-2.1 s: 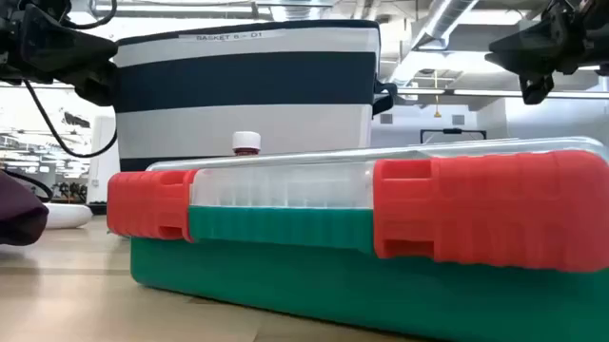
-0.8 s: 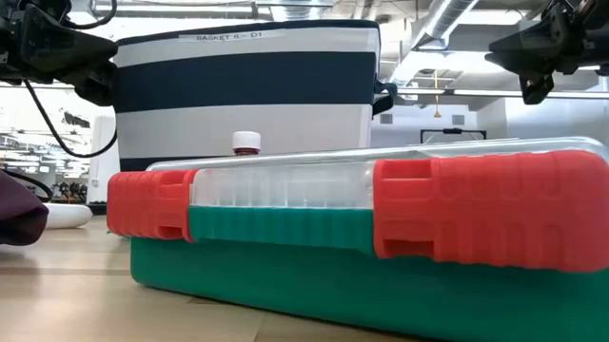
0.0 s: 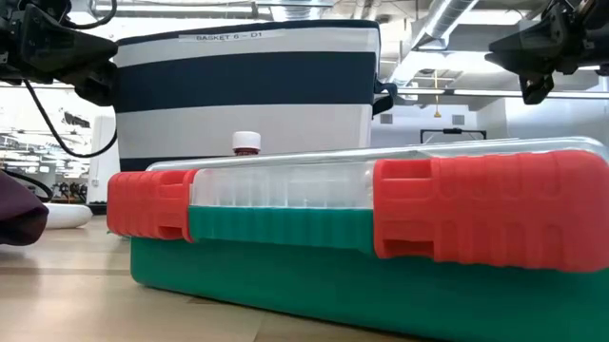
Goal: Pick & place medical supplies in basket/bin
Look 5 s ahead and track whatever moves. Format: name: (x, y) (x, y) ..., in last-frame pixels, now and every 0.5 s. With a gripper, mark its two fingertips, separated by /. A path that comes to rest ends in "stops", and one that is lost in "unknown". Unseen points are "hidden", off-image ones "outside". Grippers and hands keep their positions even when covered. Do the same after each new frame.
robot's left gripper: (114, 46)/(114, 46) (114, 45)/(114, 45) (113, 44)/(113, 44) (128, 51)/(128, 51) (147, 42)/(147, 42) (121, 12)/(121, 12) outside outside outside outside (43, 127)/(45, 128)

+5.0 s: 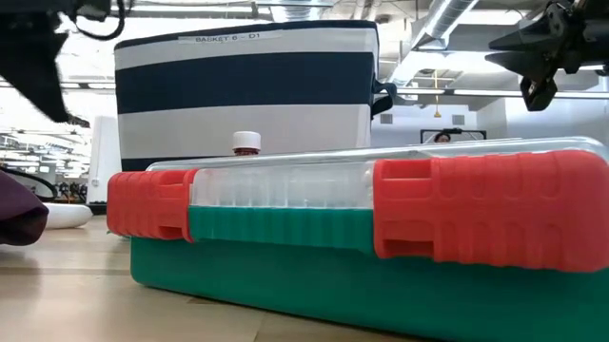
white gauze roll: (59, 216) (59, 216) (59, 216) (61, 216) (102, 142) (152, 49) hidden hidden hidden hidden hidden
robot's left gripper: (50, 126)/(53, 127) (35, 180)/(41, 186) (51, 182)/(59, 185) (42, 216)/(51, 220) (54, 215)/(56, 215) (170, 41)/(171, 35) (226, 8)/(229, 7) (208, 101)/(214, 102) (224, 83)/(233, 83) (231, 44)/(240, 41) (246, 23)/(253, 21)
robot's right gripper: (487, 46)/(484, 56) (487, 46)/(484, 56) outside outside outside outside outside outside outside outside outside

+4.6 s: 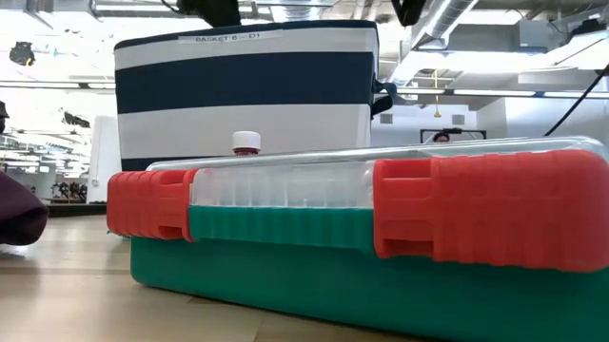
robot's left gripper: (236, 37)/(245, 33) (246, 22)/(253, 21) (246, 23)/(252, 21) (239, 27)/(246, 26) (243, 25)/(250, 23) (244, 25)/(251, 22) (252, 21)/(258, 18) stops

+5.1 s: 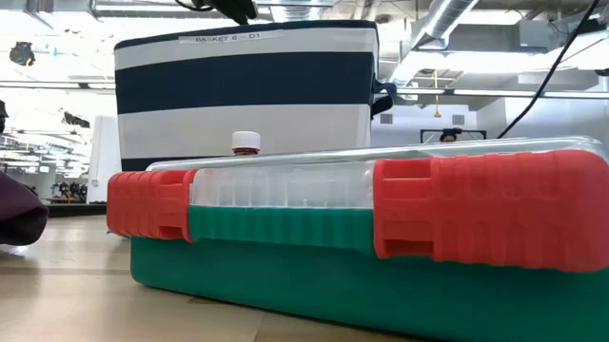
robot's left gripper: (250, 24)/(256, 17) (250, 24)/(256, 17) (250, 24)/(256, 17) (250, 24)/(256, 17) (252, 23)/(257, 15) (242, 22)/(248, 12) outside (214, 4)/outside (214, 4)/outside (213, 5)/outside (197, 12)/(203, 2)
robot's right gripper: outside outside outside outside outside outside (329, 57)/(333, 55) (292, 56)/(295, 56) (282, 116)/(287, 117) (288, 64)/(296, 67) outside

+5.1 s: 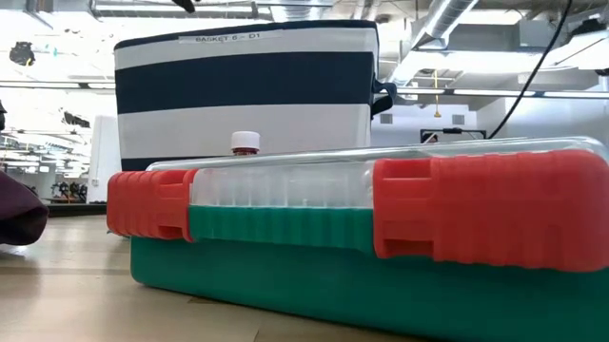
green case with clear lid and red latches: (367, 234) (367, 234) (367, 234) (367, 234) (367, 234) (367, 234) (367, 234) (367, 234) (367, 234) (367, 234) (339, 234)
robot's right gripper: outside outside outside outside outside outside outside outside outside (524, 42)/(523, 43) outside

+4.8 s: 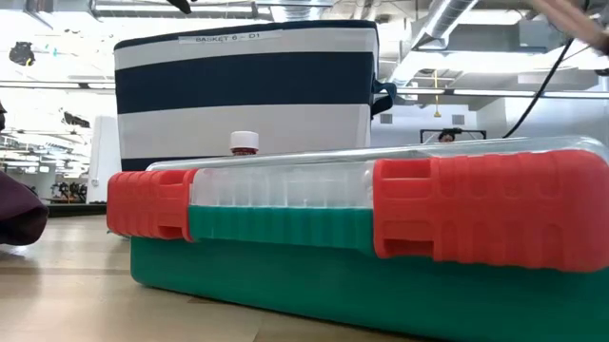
green case with clear lid and red latches: (367, 234) (297, 233) (227, 233) (213, 233) (213, 233) (213, 233) (213, 233) (213, 233) (213, 233) (216, 232) (221, 231)
robot's left gripper: (192, 11)/(198, 0) (192, 12)/(198, 3) (192, 13)/(198, 6) (192, 14)/(198, 7) (186, 16)/(192, 10) (186, 17)/(192, 10) (184, 16)/(190, 6) (157, 49)/(163, 39) outside (198, 28)/(197, 2) (271, 177)/(281, 163)
robot's right gripper: outside outside outside outside (254, 72)/(254, 72) (247, 71)/(252, 74) (250, 3)/(256, 9) outside outside outside outside

